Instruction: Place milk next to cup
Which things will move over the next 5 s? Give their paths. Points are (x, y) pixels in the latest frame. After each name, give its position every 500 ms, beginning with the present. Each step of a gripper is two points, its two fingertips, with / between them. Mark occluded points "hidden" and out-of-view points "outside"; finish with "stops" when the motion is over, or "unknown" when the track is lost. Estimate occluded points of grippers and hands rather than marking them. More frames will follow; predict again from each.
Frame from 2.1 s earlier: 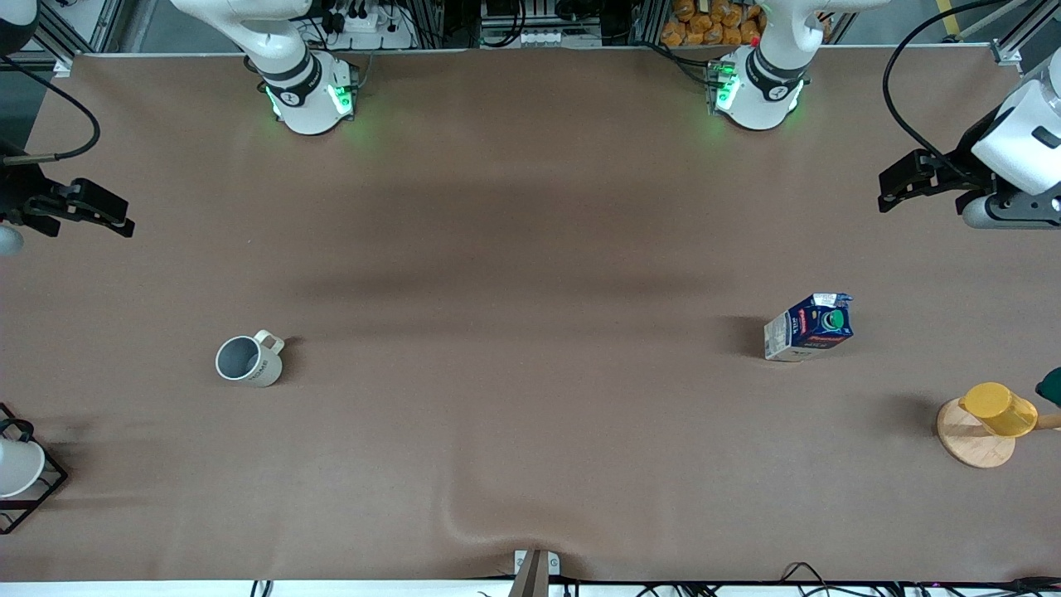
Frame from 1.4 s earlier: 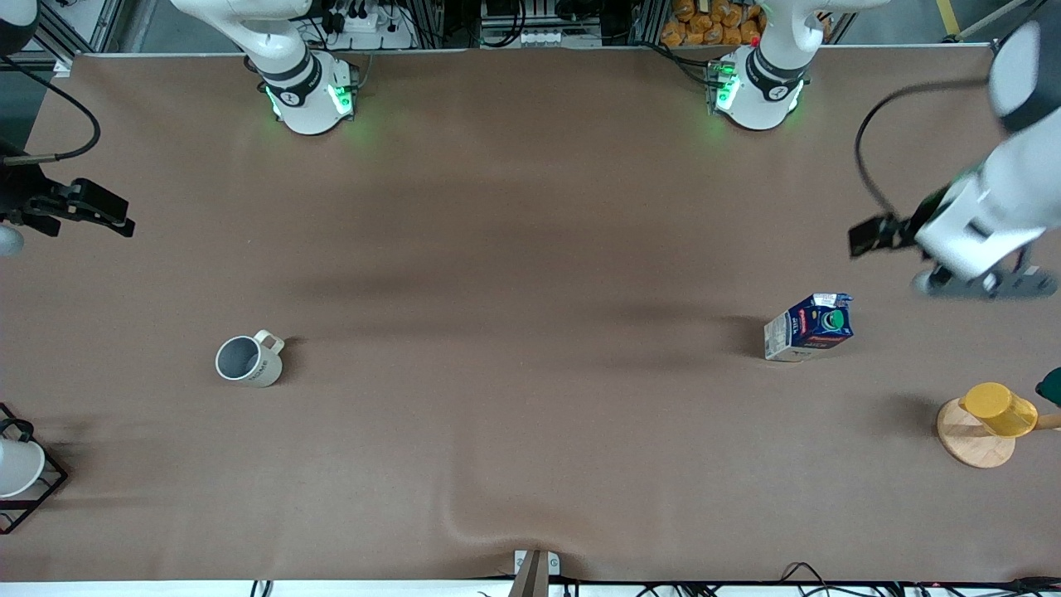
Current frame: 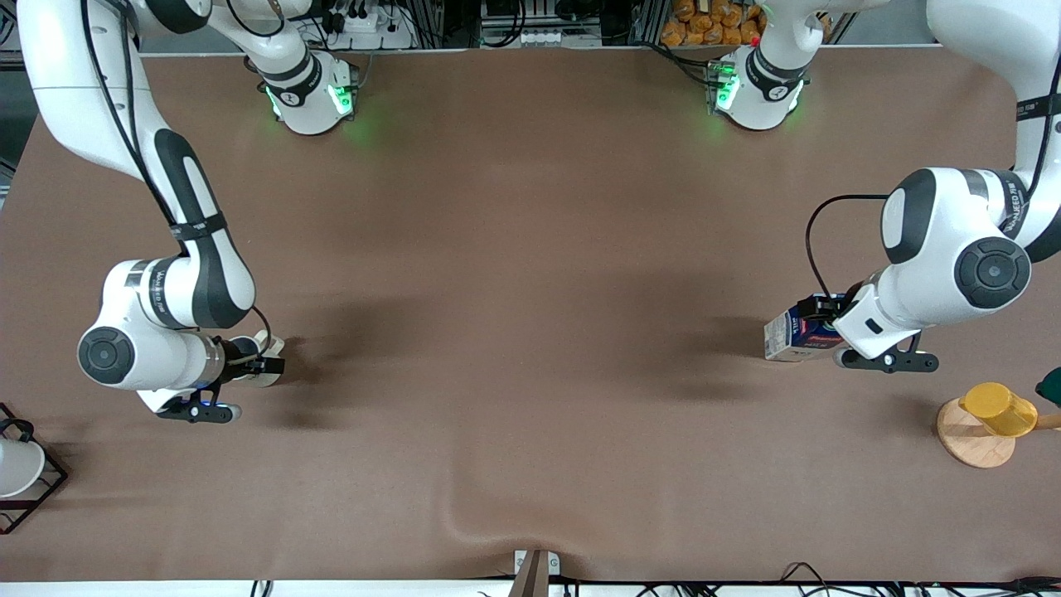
grey mug: (249, 358) (249, 358) (263, 361) (316, 360) (396, 342) (457, 328) (510, 318) (517, 322) stops
blue and white milk carton: (807, 327) (807, 327) (807, 327) (809, 327) (808, 324) (796, 316) (782, 309) (761, 303) (714, 288) (652, 266) (596, 256)
robot's left gripper: (807, 315)/(860, 317) (802, 315)/(854, 318) (801, 316)/(853, 319) (806, 316)/(848, 319) (821, 318)/(844, 320) (835, 303)/(860, 305) (797, 289)/(823, 292) (776, 283)/(802, 287) (728, 266)/(753, 269) (656, 236)/(680, 238) (563, 219)/(585, 218)
robot's right gripper: (232, 363)/(277, 366) (242, 359)/(280, 362) (271, 361)/(274, 361) (328, 364)/(330, 364) (416, 339)/(418, 339) (469, 319)/(471, 320) (518, 324)/(520, 326) (524, 327)/(529, 335) (505, 318)/(527, 353) (440, 320)/(473, 356) (323, 319)/(368, 342)

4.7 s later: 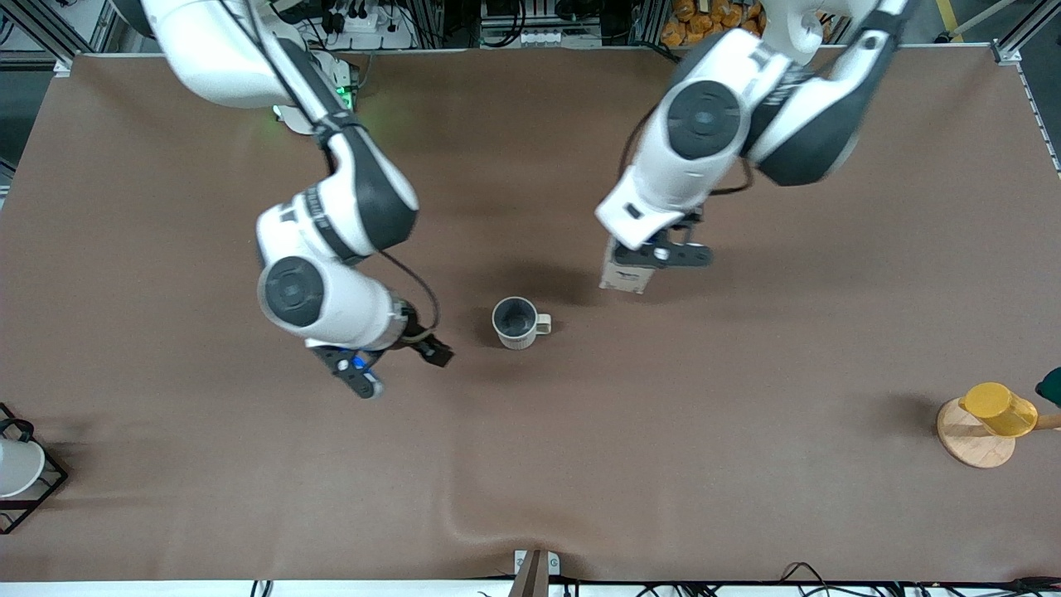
blue and white milk carton: (632, 259) (580, 255) (528, 252) stops
robot's left gripper: (626, 228)/(650, 228) (545, 219)/(567, 218) (516, 232)/(537, 231) (520, 243)/(541, 241) (513, 245)/(543, 243) (509, 248)/(561, 243) (625, 261)/(686, 249) (739, 273)/(806, 267) (780, 258)/(850, 252) (789, 245)/(858, 241) (876, 225)/(943, 221)
robot's right gripper: (406, 318)/(443, 350) (284, 317)/(331, 334) (170, 299)/(225, 298) (95, 254)/(160, 247) (74, 230)/(140, 225) (66, 220)/(134, 214) stops

